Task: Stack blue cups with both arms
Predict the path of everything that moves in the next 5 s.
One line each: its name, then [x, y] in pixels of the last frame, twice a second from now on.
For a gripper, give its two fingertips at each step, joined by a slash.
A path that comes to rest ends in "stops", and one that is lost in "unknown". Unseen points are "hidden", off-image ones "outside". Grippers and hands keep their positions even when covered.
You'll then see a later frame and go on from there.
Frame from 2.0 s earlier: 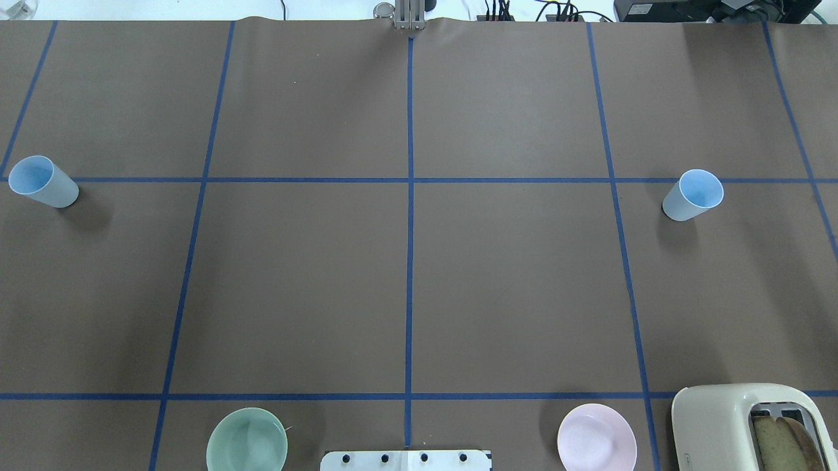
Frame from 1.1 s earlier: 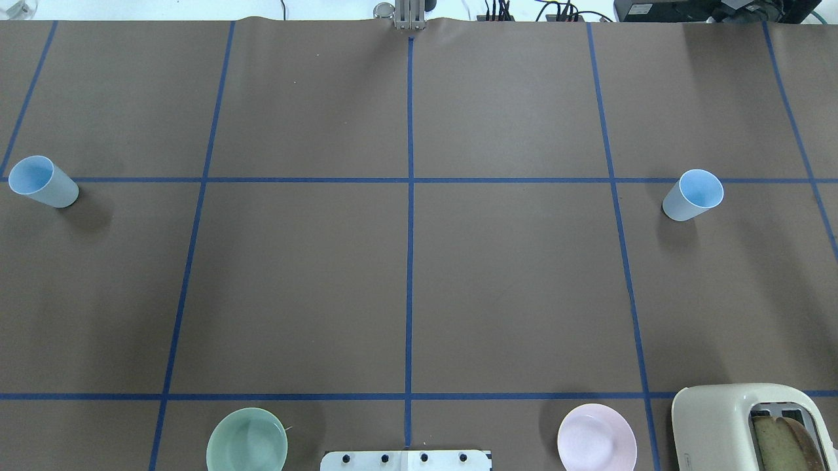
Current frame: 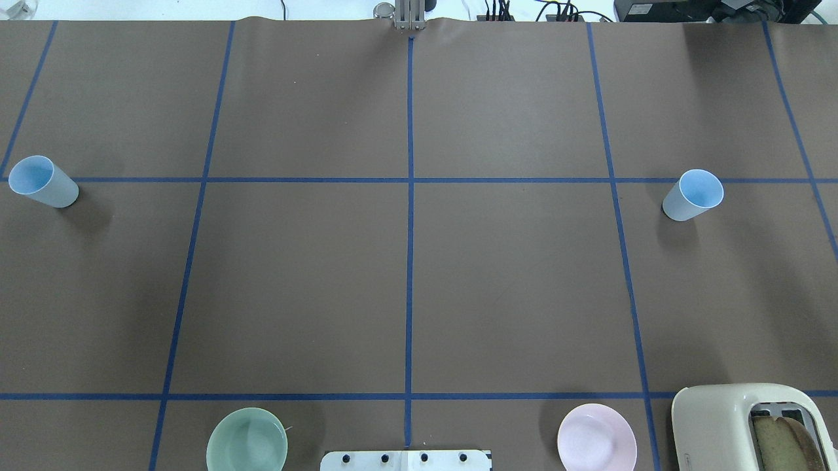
light blue cup: [42, 182] [42, 182] [42, 182] [42, 181] [61, 161] [80, 140] [191, 143] [343, 200] [415, 245] stops
robot's left gripper: outside outside outside/[6, 159] outside/[30, 172] [22, 172]/[32, 175] [45, 150]/[46, 151] [160, 127]/[161, 127] [354, 206]/[356, 206] [394, 242]/[396, 242] stops

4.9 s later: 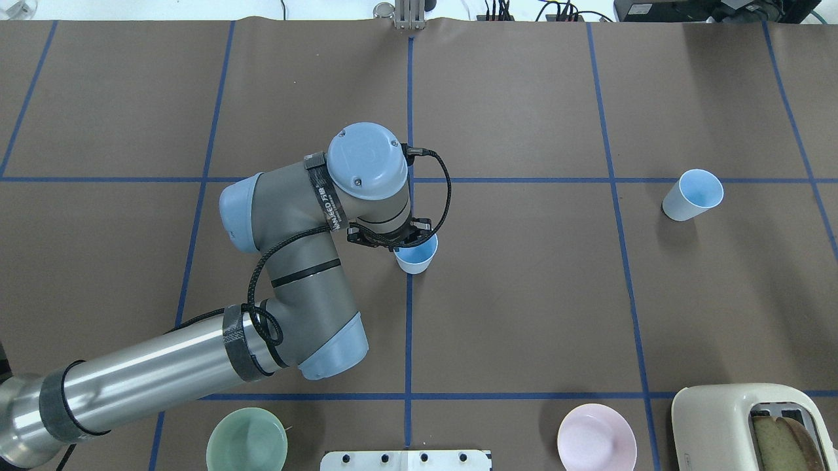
robot's left gripper: [395, 246]/[397, 246] [388, 242]/[403, 241] [307, 190]/[360, 191] [123, 93]/[179, 108] outside outside outside outside stops
robot's right gripper: outside outside outside outside [780, 155]/[830, 149] [737, 184]/[787, 174] [708, 183]/[755, 171] [701, 179]/[743, 169] [708, 179]/[727, 175] [711, 182]/[718, 180] [703, 183]/[715, 181]

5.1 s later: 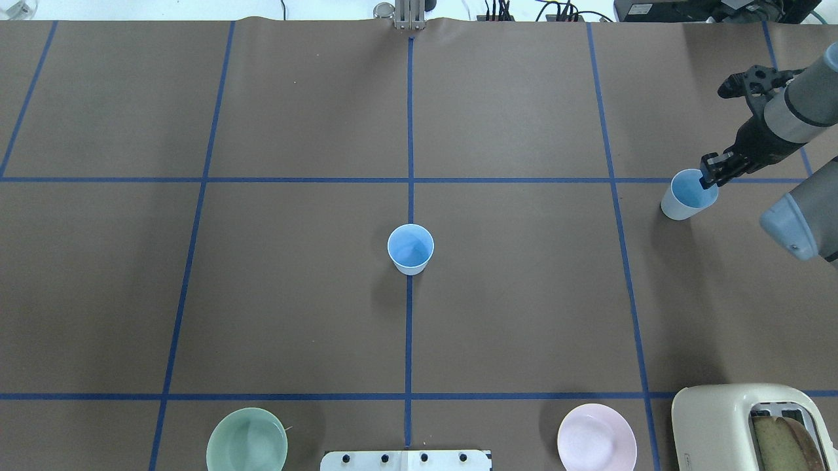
light blue cup: [689, 194] [691, 195] [691, 195] [678, 184] [588, 161] [465, 187] [412, 218] [408, 236] [406, 247] stops
robot's right gripper: [704, 184]/[716, 182] [707, 188]/[720, 186] [712, 189]/[718, 188] [704, 180]/[706, 179] [633, 152]/[634, 152] [475, 187]/[477, 187] [427, 224]/[429, 225] [429, 243]/[431, 244] [425, 247]/[429, 248] [423, 196]/[469, 206] [589, 99]/[643, 101]

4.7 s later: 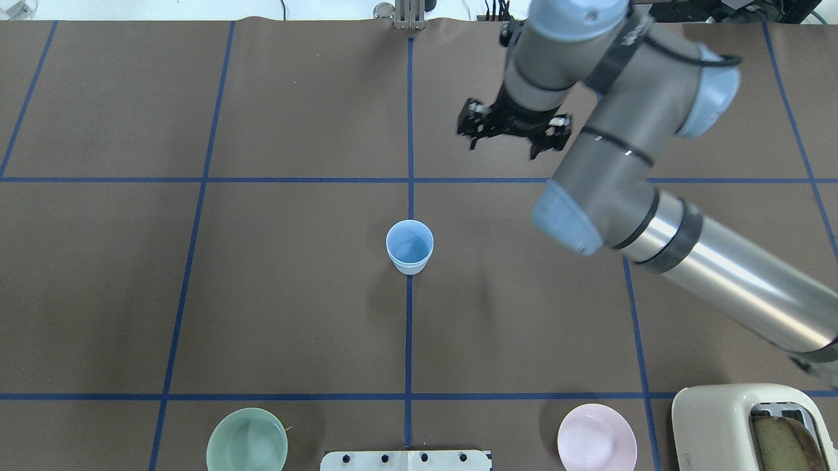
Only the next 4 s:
robot's right gripper: [476, 147]/[531, 155] [686, 89]/[740, 84] outside outside stops

